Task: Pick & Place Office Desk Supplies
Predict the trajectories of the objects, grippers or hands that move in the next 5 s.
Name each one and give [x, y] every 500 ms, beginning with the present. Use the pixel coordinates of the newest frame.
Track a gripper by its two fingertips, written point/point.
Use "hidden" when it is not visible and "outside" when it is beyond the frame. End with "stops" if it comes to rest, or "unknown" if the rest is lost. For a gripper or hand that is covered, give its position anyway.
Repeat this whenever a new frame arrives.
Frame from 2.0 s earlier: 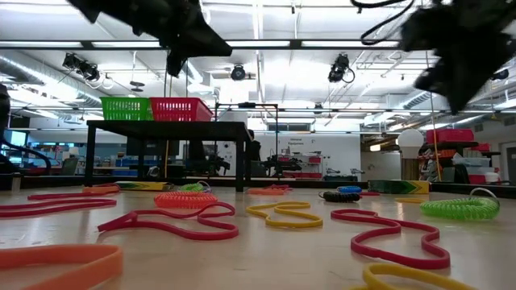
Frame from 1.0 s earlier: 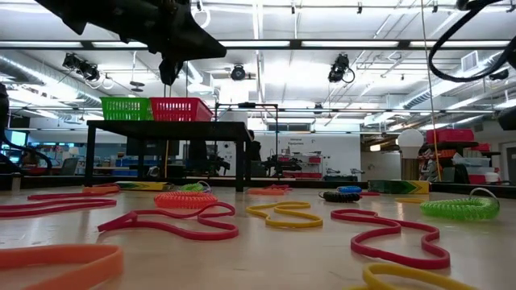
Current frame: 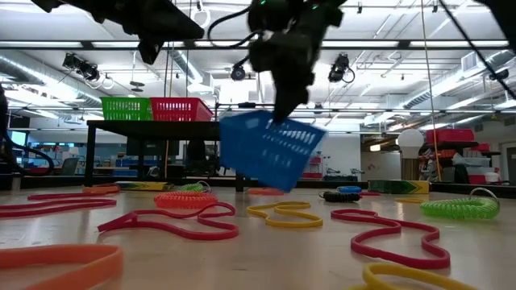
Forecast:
blue plastic basket: [270, 151] [234, 160] [232, 167] [229, 173] [229, 175] [229, 175] [230, 175] [270, 99] [269, 60] [252, 79] [235, 105]
green spiral wristband: [192, 188] [192, 188] hidden hidden hidden hidden hidden [173, 188] stops
robot's left gripper: [201, 33]/[201, 33] [193, 25]/[193, 24] [192, 19]/[192, 19] [204, 20]/[204, 18] [194, 61]/[194, 59] [226, 126]/[222, 121] [218, 169]/[211, 171] [264, 96]/[264, 96] [275, 31]/[275, 31] [243, 87]/[243, 87] [236, 96]/[236, 96]
robot's right gripper: [273, 124]/[273, 124] [243, 135]/[244, 136] [252, 109]/[254, 112] [276, 73]/[277, 74] [326, 67]/[327, 68] [339, 78]/[339, 79] [340, 75]/[340, 76] stops

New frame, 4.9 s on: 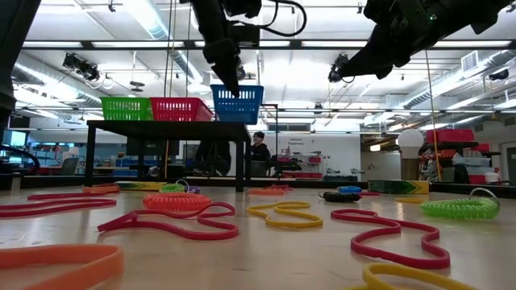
blue plastic basket: [237, 104] [231, 108] [229, 112] stops
robot's left gripper: [237, 95]/[237, 95] [231, 98]/[230, 98] [229, 98]/[228, 99] [226, 97]/[226, 98] [233, 69]/[235, 68] [240, 57]/[240, 57] [205, 100]/[205, 100] [202, 89]/[202, 88] [205, 77]/[205, 76] [202, 91]/[203, 90] [203, 100]/[203, 99]
robot's right gripper: [340, 72]/[340, 73] [340, 72]/[339, 73] [339, 71]/[339, 72] [336, 65]/[336, 66] [336, 64]/[336, 66] [334, 69]/[334, 70] [347, 103]/[347, 103] [372, 108]/[373, 109] [429, 131]/[435, 137] [440, 174]/[447, 181] [438, 211]/[448, 211]

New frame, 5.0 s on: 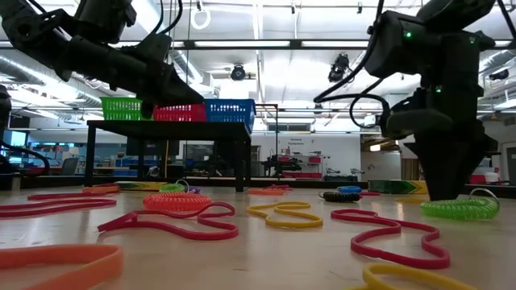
orange rubber band: [101, 189] [101, 189] [101, 189] [101, 189] [101, 189] [101, 189] [103, 185] [121, 118] [143, 64] [148, 56] [135, 92]
robot's left gripper: [203, 100]/[203, 99] [203, 100]/[203, 100] [201, 104]/[202, 103] [201, 105]/[201, 105] [153, 131]/[153, 130] [84, 179]/[85, 178] [93, 195]/[93, 195] [116, 101]/[116, 100] [166, 8]/[166, 8] [151, 56]/[151, 56] [145, 106]/[146, 106]
robot's right gripper: [438, 211]/[448, 211] [430, 202]/[430, 202] [393, 188]/[394, 188] [369, 178]/[377, 183] [368, 179]/[369, 179] [350, 172]/[351, 173] [340, 167]/[341, 168] [341, 167]/[342, 168] [341, 167]/[342, 168] [339, 166]/[340, 167] [335, 163]/[336, 164]

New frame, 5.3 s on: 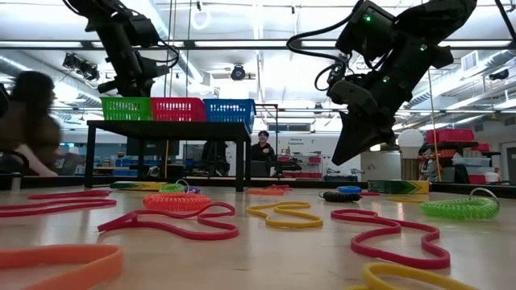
robot's left gripper: [146, 113]/[150, 112] [141, 108]/[150, 105] [140, 105]/[148, 107] [144, 96]/[145, 102] [141, 70]/[143, 71] [160, 28]/[161, 27] [204, 20]/[204, 19] [216, 47]/[216, 46] [219, 49]/[219, 48] stops
robot's right gripper: [334, 163]/[335, 163] [334, 162]/[335, 163] [334, 163]/[335, 163] [334, 163]/[335, 163] [335, 163]/[336, 164] [337, 128]/[337, 128] [356, 113]/[356, 114] [399, 111]/[399, 111] [394, 146]/[398, 147] [401, 167]/[417, 170] [409, 184]/[421, 187]

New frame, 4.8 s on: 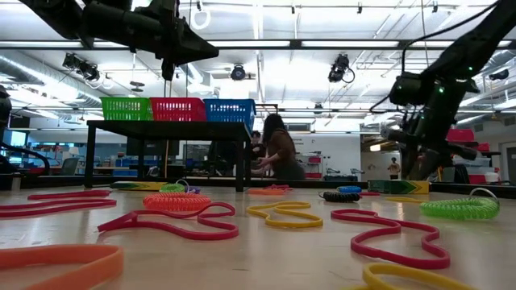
Crayola crayon box: [398, 187] [393, 187] [391, 187] [391, 187] [391, 187] [391, 187] [391, 187] [389, 182] [370, 160] [324, 112] [305, 135]
robot's right gripper: [404, 178]/[417, 181] [409, 184]/[412, 185] [410, 173]/[411, 173] [408, 172]/[411, 174] [395, 158]/[408, 164] [400, 163]/[395, 159] [422, 185]/[406, 176] [413, 185]/[408, 182] [378, 140]/[377, 140] [327, 83]/[327, 84] [284, 102]/[284, 103]

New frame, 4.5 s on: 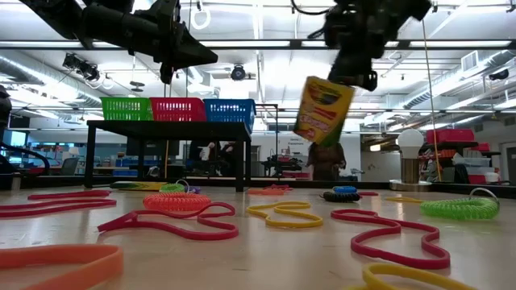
Crayola crayon box: [324, 112] [305, 135] [285, 157] [282, 162] [287, 163] stops
robot's left gripper: [217, 58]/[217, 57] [217, 59]/[217, 58] [217, 60]/[217, 59] [216, 62]/[216, 61] [215, 65]/[216, 64] [216, 59]/[216, 59] [252, 92]/[251, 90] [287, 103]/[280, 99] [298, 118]/[285, 122] [294, 136]/[280, 143] [287, 135]/[278, 139]
robot's right gripper: [327, 83]/[327, 84] [284, 102]/[284, 103] [281, 128]/[281, 128] [280, 128]/[286, 139] [283, 98]/[294, 117] [319, 114]/[321, 117] [354, 127]/[354, 127] [368, 134]/[369, 135] stops

